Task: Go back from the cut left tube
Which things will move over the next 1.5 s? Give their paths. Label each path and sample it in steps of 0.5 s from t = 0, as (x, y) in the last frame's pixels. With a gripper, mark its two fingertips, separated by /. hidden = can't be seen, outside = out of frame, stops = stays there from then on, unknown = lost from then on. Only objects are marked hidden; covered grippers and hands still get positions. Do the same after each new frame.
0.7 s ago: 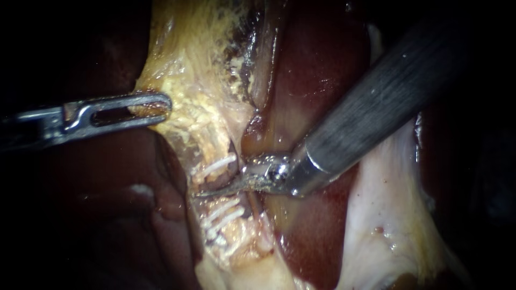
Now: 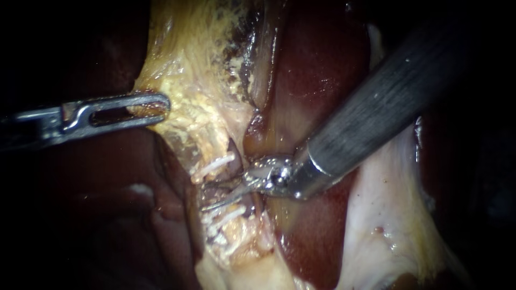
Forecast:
yellowish gallbladder: (208, 81) (206, 81) (206, 81) (222, 79)
left gripper: (170, 105)/(166, 100) (169, 105)/(165, 100) (169, 105)/(164, 100) (199, 103)/(195, 97)
right gripper: (205, 186)/(200, 210) (232, 195)/(246, 229) (289, 150)/(302, 193) (299, 141)/(310, 187)

